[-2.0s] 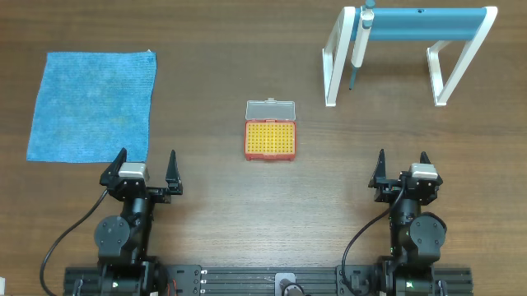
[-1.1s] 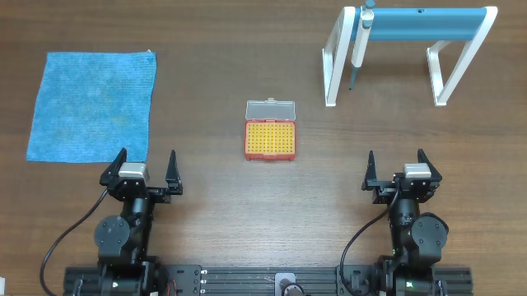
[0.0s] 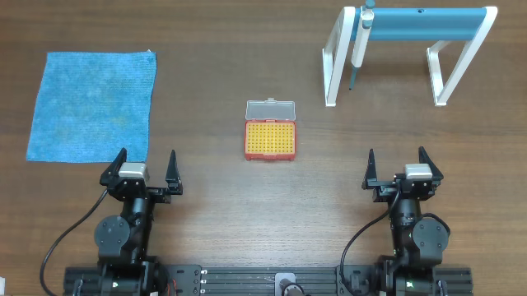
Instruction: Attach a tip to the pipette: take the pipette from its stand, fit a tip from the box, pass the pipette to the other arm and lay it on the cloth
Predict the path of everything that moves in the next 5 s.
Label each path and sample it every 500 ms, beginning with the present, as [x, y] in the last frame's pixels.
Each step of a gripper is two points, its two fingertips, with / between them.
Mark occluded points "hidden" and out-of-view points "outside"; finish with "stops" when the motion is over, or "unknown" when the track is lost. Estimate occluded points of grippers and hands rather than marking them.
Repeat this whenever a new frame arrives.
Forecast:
white and blue pipette: [361, 41] [361, 41] [361, 41] [361, 41] [361, 41] [362, 41] [363, 42] [366, 42] [369, 41] [372, 40] [344, 65]
robot's right gripper: [373, 150]/[418, 148] [368, 105]/[413, 98] [346, 72]/[384, 63] [349, 53]/[389, 48] [349, 50]/[388, 47] [352, 48]/[390, 46] [355, 47]/[384, 45] [358, 45]/[379, 44] [363, 45]/[370, 45] [364, 44]/[371, 44] [371, 34]/[378, 34]

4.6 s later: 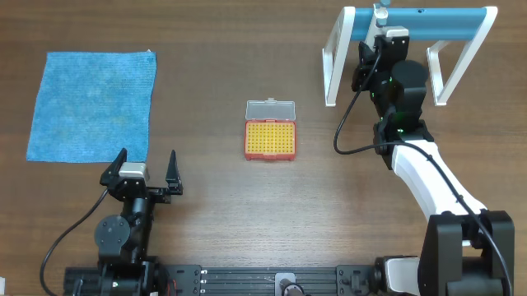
white and blue pipette: [372, 39] [337, 71] [301, 102] [272, 126] [268, 117] [265, 115] [264, 115] stops
robot's right gripper: [365, 43]/[371, 43] [367, 32]/[373, 31] [300, 101]/[304, 97] [263, 129]/[266, 124] [262, 118]/[265, 113] [259, 120]/[262, 115] [261, 118]/[264, 113] [258, 120]/[261, 116] [259, 118]/[262, 114] [257, 115]/[260, 111] [258, 114]/[261, 110]

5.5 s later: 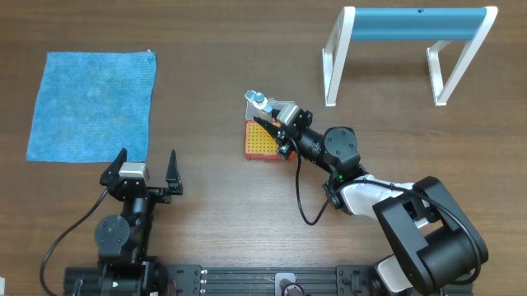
white and blue pipette: [263, 111] [263, 112] [264, 113] [267, 111] [265, 111] [264, 111] [264, 109] [264, 109] [263, 105] [265, 104] [265, 99]
robot's right gripper: [259, 114]/[262, 110] [259, 114]/[262, 110] [260, 117]/[263, 113] [263, 115]/[266, 112] [261, 116]/[264, 112] [261, 116]/[264, 112] [261, 114]/[264, 111] [262, 114]/[265, 110] [260, 111]/[263, 107] [262, 109]/[265, 105] [261, 103]/[264, 99]

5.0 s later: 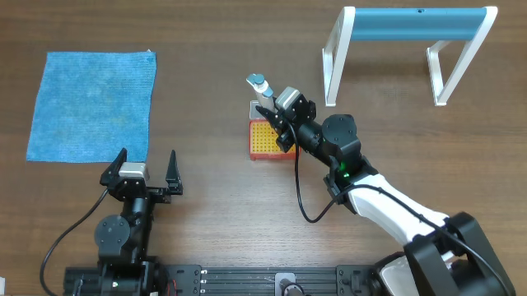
white and blue pipette: [265, 99] [272, 84] [279, 70] [277, 80] [279, 92] [276, 113] [267, 120] [254, 109] [241, 113] [229, 118] [226, 119]
yellow pipette tip: hidden hidden [281, 112] [279, 124] [278, 135] [273, 153] [264, 159] [252, 167] [242, 173] [233, 180] [230, 187]
robot's left gripper: [126, 146]/[171, 148] [126, 146]/[171, 148] [126, 146]/[171, 148] [128, 138]/[175, 145] [151, 71]/[197, 99] [206, 57]/[219, 123] [223, 71]/[223, 114] [244, 87]/[238, 134] [246, 87]/[241, 122] [245, 95]/[242, 113] [244, 98]/[243, 108]
robot's right gripper: [261, 103]/[264, 99] [258, 74]/[262, 70] [273, 73]/[277, 68] [267, 94]/[269, 88] [271, 103]/[273, 97] [268, 124]/[268, 118] [253, 133]/[253, 127] [243, 123]/[243, 117] [229, 127]/[229, 122] [221, 131]/[221, 125] [219, 133]/[219, 126]

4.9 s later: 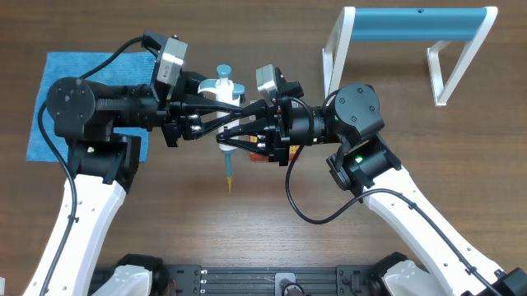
white and blue pipette: [226, 118] [226, 121] [214, 97] [182, 116] [134, 87] [114, 78] [114, 82] [116, 86] [119, 90] [122, 94] [122, 95]
yellow pipette tip: [230, 185] [229, 193] [224, 175] [196, 186] [143, 157] [119, 144] [115, 142] [116, 144] [117, 146] stops
robot's left gripper: [244, 98]/[243, 108] [244, 99]/[243, 108] [225, 64]/[226, 66] [171, 80]/[178, 78] [112, 52]/[120, 51] [113, 50]/[121, 49] [114, 61]/[121, 60] [120, 68]/[127, 67] [117, 72]/[136, 70] [105, 71]/[141, 69] outside
robot's right gripper: [219, 132]/[219, 127] [221, 150]/[221, 108] [288, 111]/[311, 88] [349, 85]/[400, 69] [405, 143]/[467, 143] [430, 199]/[488, 213] [402, 168]/[453, 177] [398, 170]/[448, 177] stops

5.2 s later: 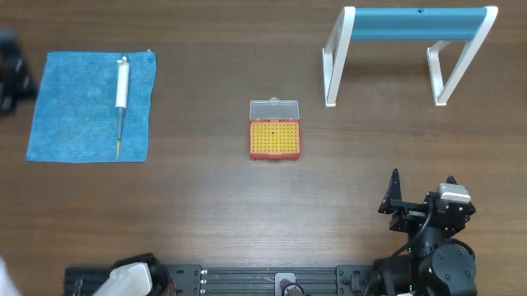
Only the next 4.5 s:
robot's left gripper: outside outside/[40, 254] [57, 145]/[122, 147] [102, 141]/[150, 139] [113, 148]/[157, 146] stops
robot's right gripper: [397, 171]/[447, 178] [397, 171]/[447, 178] [396, 171]/[447, 178] [396, 171]/[447, 178] [396, 171]/[447, 178] [396, 171]/[447, 178] [397, 154]/[445, 161] [374, 156]/[416, 158] stops

